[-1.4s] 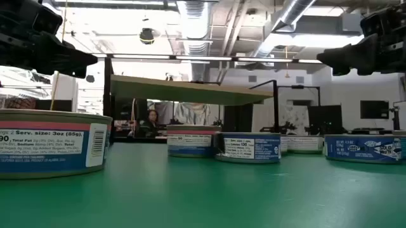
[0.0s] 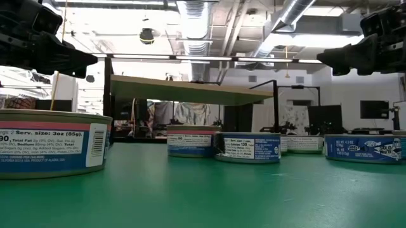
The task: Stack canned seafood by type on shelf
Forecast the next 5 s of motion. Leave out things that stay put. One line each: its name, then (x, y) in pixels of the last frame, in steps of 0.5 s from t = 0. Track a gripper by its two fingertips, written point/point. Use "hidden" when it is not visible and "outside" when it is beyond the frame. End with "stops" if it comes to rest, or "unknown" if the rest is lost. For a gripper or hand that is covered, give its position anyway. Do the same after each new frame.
robot's left gripper: (93, 67)/(93, 67) (93, 67)/(93, 67) (93, 67)/(93, 67) (93, 66)/(93, 66) (93, 66)/(93, 66) (58, 33)/(58, 33) (82, 8)/(82, 8) (87, 2)/(87, 2) outside (90, 13)/(90, 12) (122, 105)/(118, 101)
robot's right gripper: (324, 56)/(317, 59) (323, 56)/(317, 59) (323, 56)/(316, 60) (323, 56)/(317, 59) (327, 33)/(319, 41) (331, 18)/(322, 30) (325, 33)/(318, 45) (310, 19)/(302, 31) (289, 9)/(279, 23) (270, 48)/(260, 59) (281, 32)/(268, 45)

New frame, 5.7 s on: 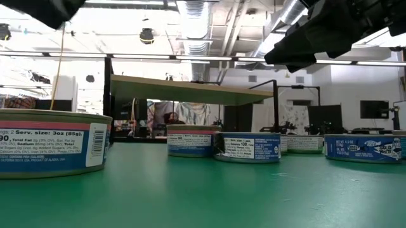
pink and blue salmon can: (46, 144) (74, 144) (102, 143) (155, 143) (157, 143) (169, 142) (165, 136) (161, 129) (157, 122) stops
robot's left gripper: (61, 17)/(31, 2) (17, 66)/outside (57, 100)/(35, 112) (123, 112)/(116, 118) (136, 89)/(128, 94) (150, 123)/(145, 129) (140, 135)/(140, 135) (132, 145)/(132, 145) (134, 39)/(127, 38) (183, 76)/(153, 67) (208, 49)/(183, 34)
robot's right gripper: (277, 49)/(266, 58) (275, 50)/(265, 59) (274, 51)/(264, 59) (271, 49)/(262, 58) (276, 39)/(267, 48) (274, 45)/(265, 53) (273, 43)/(265, 52) (273, 44)/(265, 52) (268, 48)/(261, 57) (289, 67)/(272, 81) (298, 84)/(280, 95)

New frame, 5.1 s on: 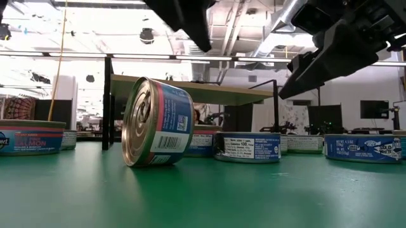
pink and blue salmon can: (158, 122) (158, 122) (158, 122) (158, 122) (156, 122) (155, 107) (162, 45) (161, 37) (152, 54) (146, 58) (140, 62)
robot's left gripper: (206, 48)/(180, 32) (219, 50)/(186, 28) (214, 55)/(160, 36) (202, 73)/(146, 63) (176, 112)/(122, 113) (148, 113)/(118, 112) (166, 39)/(154, 30) (166, 39)/(164, 30) (148, 60)/(152, 48) (145, 68)/(151, 57) (149, 66)/(155, 51)
robot's right gripper: (298, 85)/(280, 95) (306, 87)/(286, 97) (317, 84)/(293, 96) (318, 86)/(294, 97) (318, 86)/(294, 97) (318, 86)/(294, 97) (320, 86)/(295, 96) (319, 83)/(293, 93) (314, 76)/(289, 88) (313, 74)/(288, 86) (313, 73)/(288, 85)

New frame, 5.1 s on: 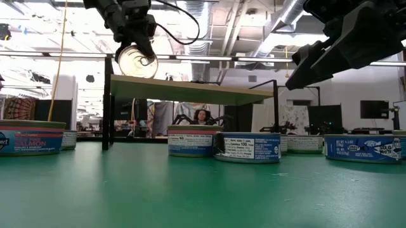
pink and blue salmon can: (138, 63) (141, 61) (145, 63) (151, 67) (154, 72) (154, 73) (154, 73) (154, 73) (154, 73) (154, 73) hidden
robot's left gripper: (148, 67)/(153, 54) (148, 66)/(151, 56) (150, 67)/(154, 56) (159, 77)/(165, 65) (157, 81)/(165, 66) (165, 59)/(172, 50) (168, 25)/(164, 19) (154, 24)/(140, 37) (194, 67)/(178, 95) (202, 106)/(187, 132) (190, 135)/(183, 146)
robot's right gripper: (313, 73)/(288, 85) (312, 70)/(286, 82) (308, 67)/(284, 81) (308, 67)/(284, 81) (308, 67)/(284, 81) (305, 68)/(282, 81) (276, 78)/(264, 87) (278, 76)/(265, 86) (299, 52)/(285, 64) (302, 67)/(287, 76) (302, 66)/(286, 75)

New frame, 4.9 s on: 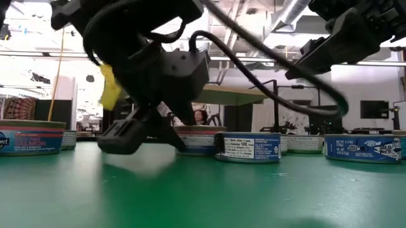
pink and blue salmon can: (199, 141) (190, 131) (185, 126) (184, 126) (184, 126) (184, 126) (177, 102) (174, 49) (166, 38) (159, 48) (159, 50)
robot's left gripper: (193, 132)/(184, 148) (177, 133)/(176, 135) (162, 148)/(162, 148) (199, 56)/(196, 55) (215, 82)/(201, 78) (194, 109)/(173, 104) (184, 108)/(171, 103) (181, 33)/(177, 19) (160, 32)/(162, 21) (153, 48)/(156, 35) (151, 53)/(155, 40)
robot's right gripper: (302, 66)/(286, 75) (301, 65)/(286, 75) (301, 64)/(286, 74) (305, 64)/(288, 75) (319, 64)/(299, 75) (319, 63)/(299, 73) (317, 58)/(297, 70) (315, 64)/(296, 75) (314, 61)/(294, 72) (312, 59)/(293, 70) (312, 58)/(293, 70)

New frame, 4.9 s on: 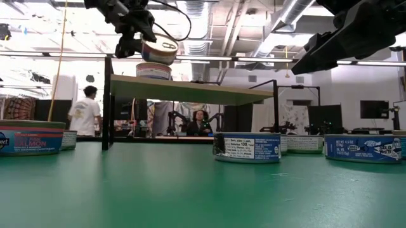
pink and blue salmon can: (27, 138) (27, 138) (27, 138) (27, 138) (27, 138) (27, 138) (27, 138) (27, 138) (57, 139) (170, 141) (197, 142)
blue tuna can: (247, 148) (247, 148) (247, 148) (247, 148) (247, 148) (247, 148) (247, 148) (247, 148) (248, 148) (251, 148) (263, 148)
robot's left gripper: (151, 52)/(155, 40) (147, 58)/(154, 43) (141, 61)/(148, 43) (148, 49)/(153, 38) (152, 16)/(145, 4) (49, 54)/(9, 49) (40, 95)/outside (42, 102)/(2, 114) (51, 111)/(17, 124) (167, 89)/(159, 107) (176, 111)/(155, 130)
robot's right gripper: (312, 59)/(293, 70) (312, 58)/(292, 69) (312, 57)/(292, 69) (311, 56)/(292, 68) (310, 58)/(291, 69) (309, 56)/(291, 69) (315, 51)/(295, 66) (315, 51)/(295, 66) (314, 59)/(294, 73) (312, 54)/(292, 69) (314, 55)/(294, 69)

